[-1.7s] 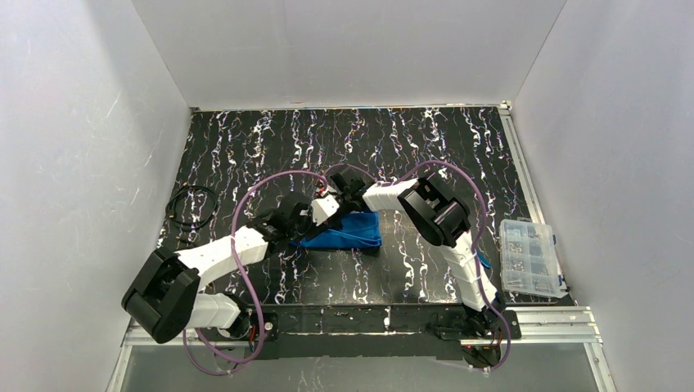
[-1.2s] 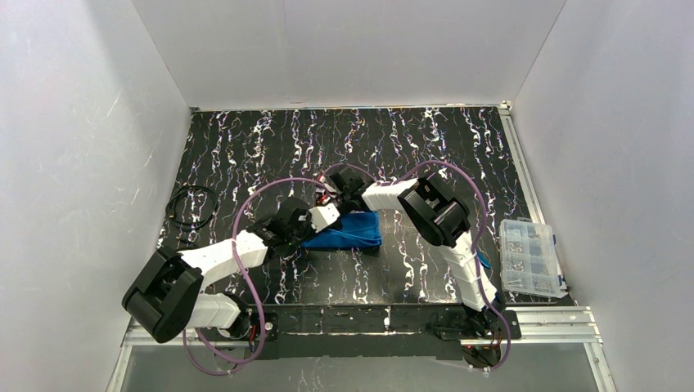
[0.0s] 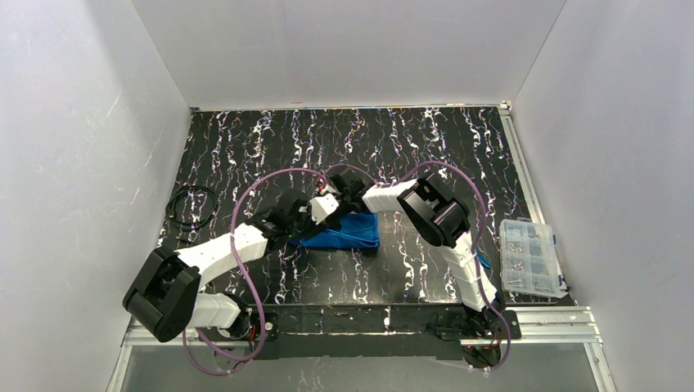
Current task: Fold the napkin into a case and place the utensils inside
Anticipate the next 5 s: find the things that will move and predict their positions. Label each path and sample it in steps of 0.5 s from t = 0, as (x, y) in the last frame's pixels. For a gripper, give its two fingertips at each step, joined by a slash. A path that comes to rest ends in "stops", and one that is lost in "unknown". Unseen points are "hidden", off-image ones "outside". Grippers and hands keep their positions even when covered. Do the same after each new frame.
right gripper: (317, 233)/(313, 230) (317, 233)/(313, 230) (317, 233)/(313, 230) (317, 233)/(313, 230) (321, 231)/(317, 227) (326, 230)/(321, 225) (349, 219)/(340, 212) (368, 210)/(362, 204) (371, 229)/(365, 225) (372, 263)/(365, 258) (367, 264)/(360, 259)

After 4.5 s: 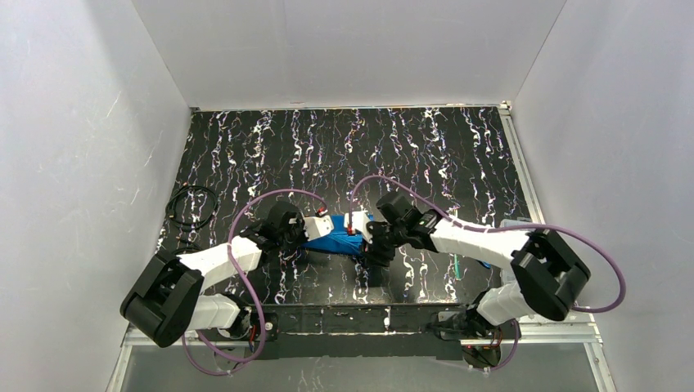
left gripper: (305, 248)/(303, 241) (305, 248)/(303, 241) (305, 248)/(303, 241) (305, 249)/(303, 242) (304, 250)/(301, 244) (302, 251)/(300, 245) (301, 251)/(299, 244) (301, 249)/(299, 243) (300, 252)/(298, 244) (301, 253)/(300, 241) (320, 250)/(319, 240)
right gripper: (372, 265)/(365, 260) (367, 264)/(360, 259) (367, 266)/(360, 260) (364, 260)/(358, 255) (362, 247)/(357, 243) (360, 235)/(357, 233) stops

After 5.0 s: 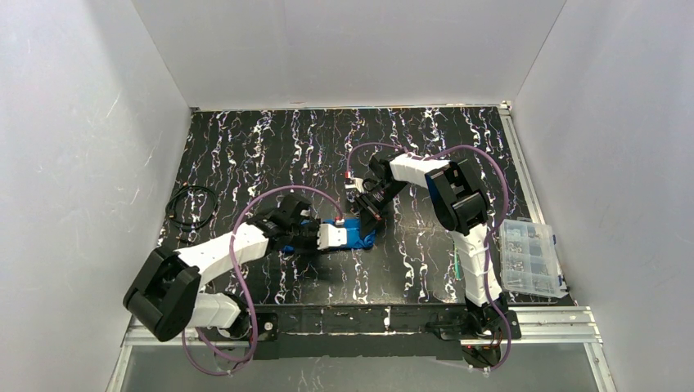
right gripper: (364, 237)/(361, 235) (364, 238)/(360, 236) (361, 238)/(357, 234) (364, 225)/(359, 221) (358, 233)/(353, 228) (378, 212)/(372, 203) (411, 177)/(405, 168) (410, 181)/(404, 174) (368, 232)/(363, 227) (368, 234)/(362, 231) (368, 228)/(363, 225)

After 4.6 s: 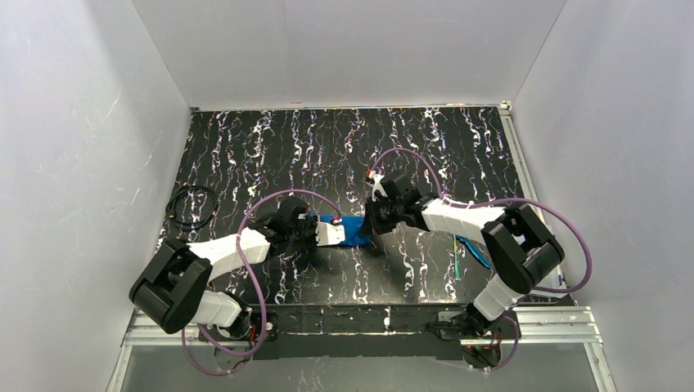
left gripper: (318, 246)/(318, 238) (317, 246)/(317, 238) (317, 246)/(317, 238) (316, 245)/(316, 238) (315, 245)/(314, 237) (315, 245)/(314, 237) (314, 245)/(313, 237) (314, 245)/(313, 237) (298, 231)/(292, 226) (284, 229)/(279, 225) (286, 228)/(282, 224)
right gripper: (368, 235)/(362, 232) (368, 225)/(363, 222) (369, 215)/(364, 212) (361, 215)/(357, 212) (353, 217)/(349, 214) (352, 221)/(349, 218) (350, 227)/(347, 225) (345, 246)/(342, 244) stops

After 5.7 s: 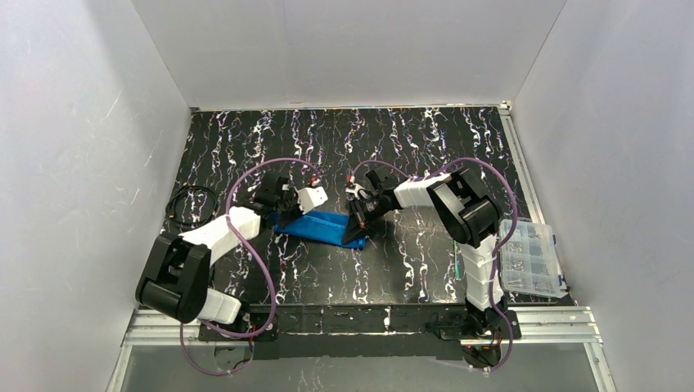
left gripper: (287, 227)/(283, 223) (286, 226)/(282, 222) (301, 234)/(298, 227) (304, 232)/(300, 226) (302, 228)/(298, 223) (300, 225)/(296, 221) (300, 225)/(296, 220) (300, 224)/(296, 220) (295, 228)/(291, 222) (288, 239)/(285, 230) (286, 250)/(284, 241)
right gripper: (345, 244)/(342, 241) (346, 241)/(343, 239) (346, 241)/(343, 239) (346, 243)/(343, 240) (339, 238)/(336, 236) (334, 234)/(330, 232) (331, 231)/(328, 229) stops

